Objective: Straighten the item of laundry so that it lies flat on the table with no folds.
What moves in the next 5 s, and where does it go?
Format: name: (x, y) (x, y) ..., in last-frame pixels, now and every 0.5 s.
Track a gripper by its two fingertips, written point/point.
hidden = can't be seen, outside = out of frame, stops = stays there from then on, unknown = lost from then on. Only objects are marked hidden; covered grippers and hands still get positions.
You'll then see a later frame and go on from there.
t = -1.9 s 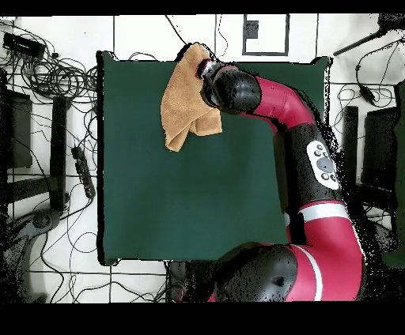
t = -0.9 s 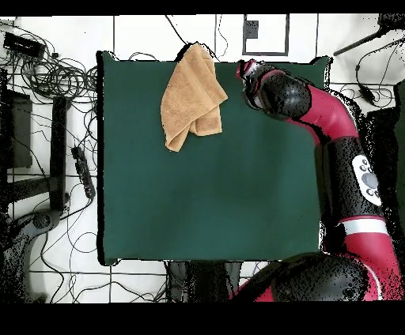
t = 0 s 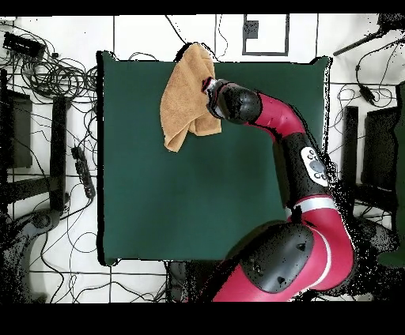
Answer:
gripper: (205, 81)/(214, 87) (210, 81)/(220, 87) (210, 81)/(219, 87) (210, 80)/(219, 86) (209, 80)/(219, 85) (209, 79)/(219, 85) (208, 79)/(218, 84) (208, 79)/(218, 84) (213, 82)/(215, 83) (214, 83)/(214, 83) (213, 86)/(213, 86)

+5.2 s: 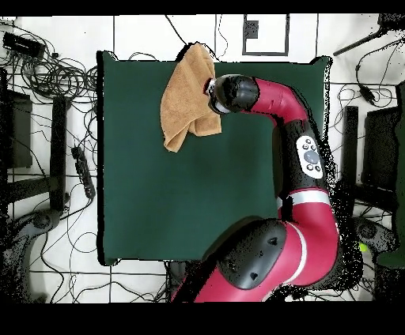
gripper: (214, 89)/(214, 89) (220, 89)/(220, 89) (221, 88)/(221, 88) (219, 87)/(222, 88) (215, 85)/(226, 89) (217, 86)/(228, 90) (217, 87)/(229, 90) (217, 87)/(229, 90) (224, 89)/(224, 89) stops

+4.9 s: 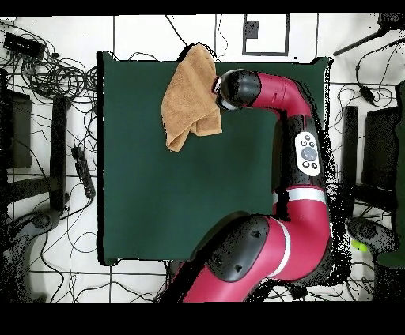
tan towel: (193, 99) (192, 99) (189, 99) (174, 98) (161, 97) stops
gripper: (224, 89)/(224, 89) (222, 93)/(222, 93) (205, 97)/(205, 97) (182, 87)/(182, 87) (175, 86)/(175, 86) (214, 95)/(214, 95) (256, 99)/(256, 99) (270, 98)/(270, 98) (249, 89)/(249, 89) (220, 86)/(220, 86) (204, 91)/(204, 91)

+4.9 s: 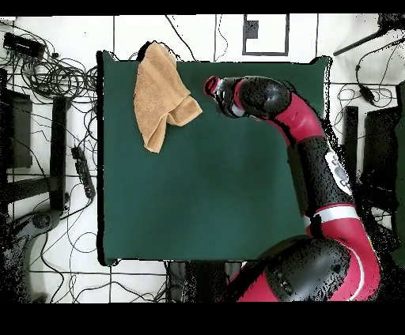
tan towel: (163, 97) (163, 97) (163, 97) (161, 96) (159, 96) (160, 96) (161, 96) (166, 96) (178, 97) (192, 97) (207, 97)
gripper: (206, 90)/(206, 90) (195, 98)/(195, 98) (189, 102)/(189, 102) (172, 97)/(172, 97) (166, 97)/(166, 97) (168, 98)/(168, 98) (170, 98)/(170, 98) (174, 98)/(174, 98) (191, 99)/(191, 99) (204, 99)/(204, 99) (218, 98)/(218, 98)

